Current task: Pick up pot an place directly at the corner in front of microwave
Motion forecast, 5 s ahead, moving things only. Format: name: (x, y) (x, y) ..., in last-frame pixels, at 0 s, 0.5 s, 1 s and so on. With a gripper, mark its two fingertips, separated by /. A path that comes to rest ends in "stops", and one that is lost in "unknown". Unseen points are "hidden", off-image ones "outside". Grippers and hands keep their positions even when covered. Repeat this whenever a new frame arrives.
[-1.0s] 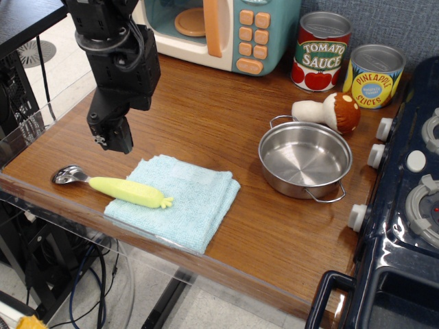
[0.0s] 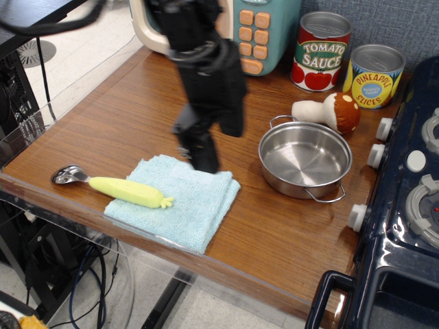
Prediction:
small steel pot with two handles: (305, 160) (305, 160) (305, 160) (304, 159) (300, 155) (265, 118) (199, 73) (159, 65) (130, 66) (129, 75) (130, 76)
black robot gripper: (208, 170)/(234, 134) (234, 188)/(263, 155) (254, 196)/(285, 168) (266, 194)/(287, 178) (273, 186)/(280, 178) (239, 154)/(244, 144) (198, 114)/(200, 104) (170, 98)/(169, 90) (149, 93)/(146, 86) (146, 103)/(142, 94) (147, 108)/(139, 95)

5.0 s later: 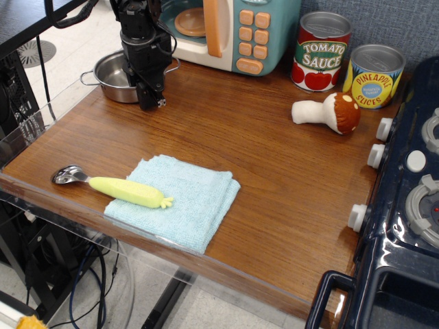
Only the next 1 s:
black robot gripper: (147, 108)/(139, 95) (153, 108)/(135, 85) (154, 84)/(133, 56)

